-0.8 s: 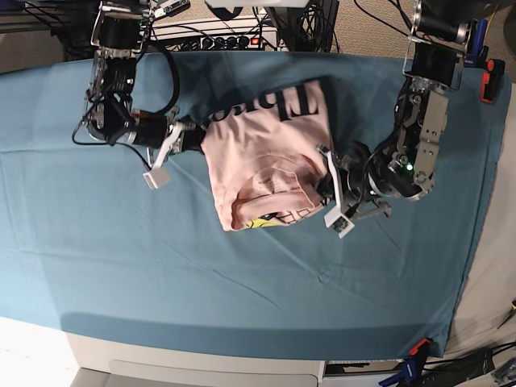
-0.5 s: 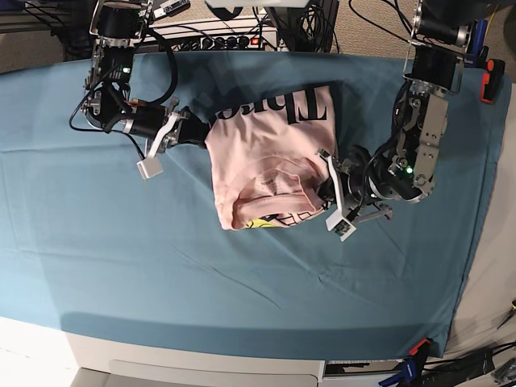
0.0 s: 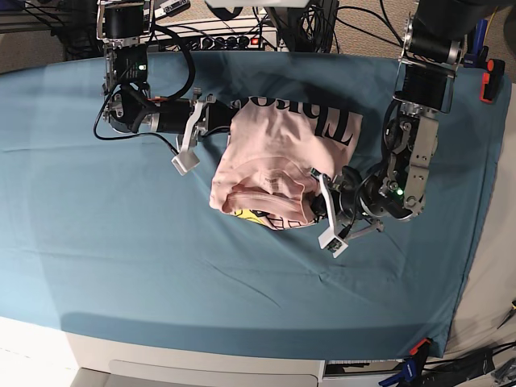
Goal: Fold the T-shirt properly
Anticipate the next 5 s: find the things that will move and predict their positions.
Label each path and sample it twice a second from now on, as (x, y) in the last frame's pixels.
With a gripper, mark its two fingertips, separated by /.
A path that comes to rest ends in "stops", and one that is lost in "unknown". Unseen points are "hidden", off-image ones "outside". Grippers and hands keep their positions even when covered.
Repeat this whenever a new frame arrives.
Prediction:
robot's left gripper: (316, 214)/(314, 212) (329, 213)/(326, 211) (366, 244)/(346, 230) (318, 198)/(318, 198) (320, 195)/(320, 195) (333, 211)/(333, 211) (365, 228)/(365, 227) (465, 211)/(464, 211) (499, 83)/(498, 83) (470, 11)/(469, 11) outside
robot's right gripper: (257, 110)/(257, 111) (239, 120)/(239, 120) (211, 166)/(209, 167) (254, 175)/(254, 175) (301, 120)/(301, 120) (264, 119)/(264, 119) (248, 140)/(248, 140) (76, 160)/(75, 160) (22, 72)/(22, 72) (57, 22)/(56, 22) outside

